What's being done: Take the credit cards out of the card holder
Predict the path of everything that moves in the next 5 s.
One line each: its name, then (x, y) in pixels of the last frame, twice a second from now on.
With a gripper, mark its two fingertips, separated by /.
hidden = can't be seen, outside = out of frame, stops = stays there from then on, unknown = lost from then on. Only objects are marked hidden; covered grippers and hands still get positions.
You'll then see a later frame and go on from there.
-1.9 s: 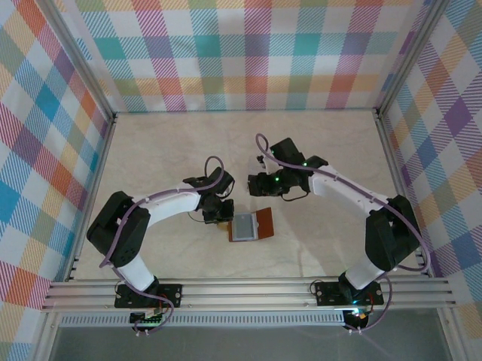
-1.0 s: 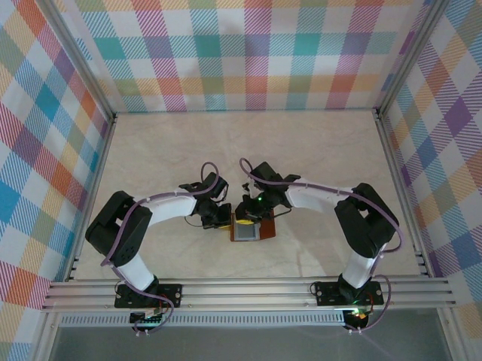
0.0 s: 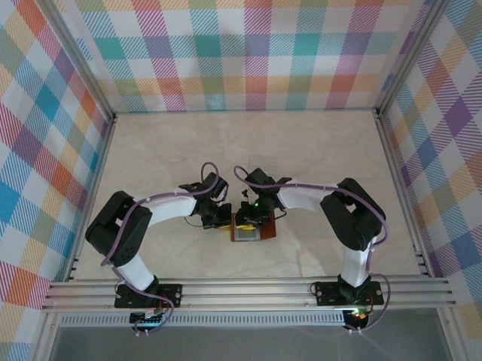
robot's left gripper: (231, 226)/(232, 226) (232, 226)/(232, 226) (232, 226)/(232, 226) (232, 226)/(232, 226) (233, 225)/(233, 225) (242, 226)/(242, 226) stops
robot's right gripper: (239, 224)/(244, 225) (244, 223)/(253, 223) (253, 223)/(265, 222) (260, 221)/(272, 220) (267, 220)/(280, 218) (266, 217)/(278, 215) (251, 213)/(258, 213) (251, 222)/(257, 222) stops

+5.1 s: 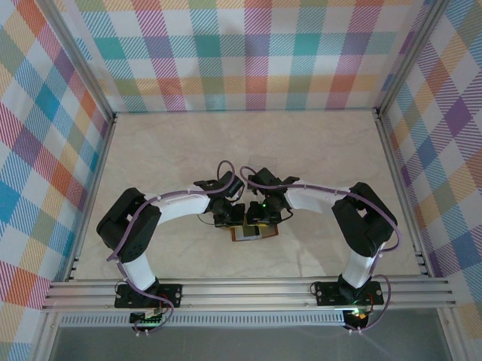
black credit card: (249, 225) (249, 225) (249, 225) (249, 225) (249, 224) (249, 224) (252, 222) (257, 221) (262, 220) (263, 216) (263, 212)
robot's right gripper: (253, 220)/(260, 220) (253, 219)/(260, 219) (254, 221)/(259, 221) (254, 223)/(257, 223) (256, 222)/(258, 222) (257, 220)/(258, 221) (261, 220)/(262, 220) (268, 218)/(269, 218) (271, 215)/(271, 215) (266, 217)/(268, 217) (266, 216)/(267, 216)

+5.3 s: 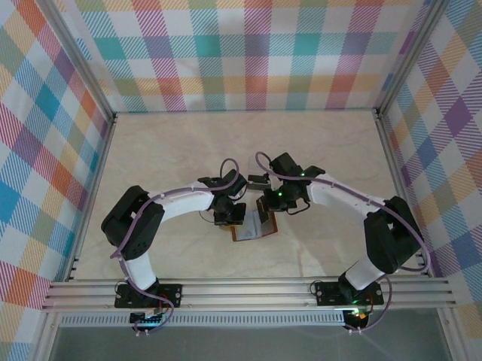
black credit card: (263, 210) (263, 194) (261, 180) (260, 176) (262, 177) (260, 180) (258, 182) stops
robot's left gripper: (241, 226)/(241, 226) (238, 224)/(239, 225) (234, 219)/(235, 220) (225, 223)/(228, 224) (223, 222)/(226, 223) (223, 222)/(226, 223) (222, 223)/(225, 224) (223, 222)/(226, 224) (226, 220)/(229, 221) (229, 217)/(232, 218) (233, 222)/(233, 222)
robot's right gripper: (268, 206)/(268, 206) (268, 197)/(268, 196) (267, 176)/(267, 175) (267, 168)/(267, 168) (268, 174)/(268, 174) (264, 179)/(264, 179) (261, 181)/(261, 175) (260, 168)/(261, 159) (259, 175)/(267, 168) (255, 187)/(262, 187) (251, 204)/(255, 204)

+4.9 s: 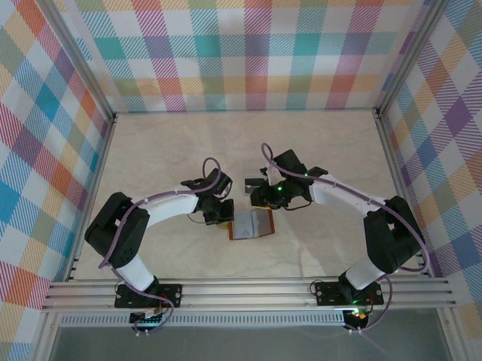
robot's left gripper: (232, 221)/(233, 221) (233, 225)/(234, 225) (236, 225)/(236, 225) (236, 225)/(236, 225) (236, 225)/(236, 225) (236, 225)/(236, 225) (235, 225)/(236, 225) (239, 223)/(239, 223) (243, 227)/(243, 227) stops
robot's right gripper: (252, 202)/(258, 203) (244, 214)/(247, 215) (241, 222)/(242, 222) (240, 225)/(242, 225) (242, 222)/(248, 223) (251, 221)/(261, 220) (263, 220)/(274, 218) (270, 220)/(277, 218) (258, 215)/(263, 215) (247, 221)/(251, 221) (250, 222)/(255, 222)

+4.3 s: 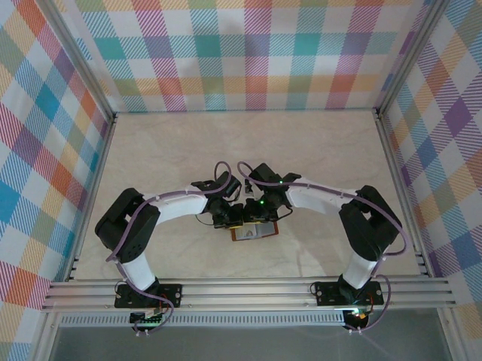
robot's right gripper: (247, 219)/(252, 219) (249, 222)/(253, 222) (250, 222)/(255, 222) (250, 221)/(256, 221) (252, 221)/(258, 221) (255, 222)/(261, 221) (249, 218)/(253, 218) (251, 219)/(254, 219) (250, 220)/(252, 221) (253, 219)/(254, 219) (256, 218)/(257, 219)

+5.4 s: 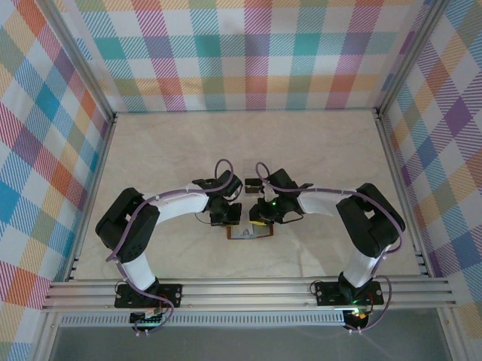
white credit card: (244, 223) (244, 223) (252, 222) (256, 222) (256, 222) (255, 218) (256, 197) (256, 183) (257, 178) stops
robot's left gripper: (238, 225)/(238, 225) (238, 225)/(238, 225) (238, 225)/(238, 225) (238, 225)/(238, 225) (238, 225)/(238, 225) (238, 225)/(239, 225) (233, 221)/(236, 223) (224, 221)/(227, 223) (221, 225)/(224, 226) stops
robot's right gripper: (251, 219)/(254, 219) (252, 221)/(253, 221) (262, 216)/(263, 217) (267, 216)/(268, 216) (261, 216)/(263, 216) (262, 214)/(263, 214) (260, 190)/(261, 190) (261, 175)/(261, 174) (259, 165)/(259, 164) (262, 174)/(261, 171) (261, 165)/(260, 159)

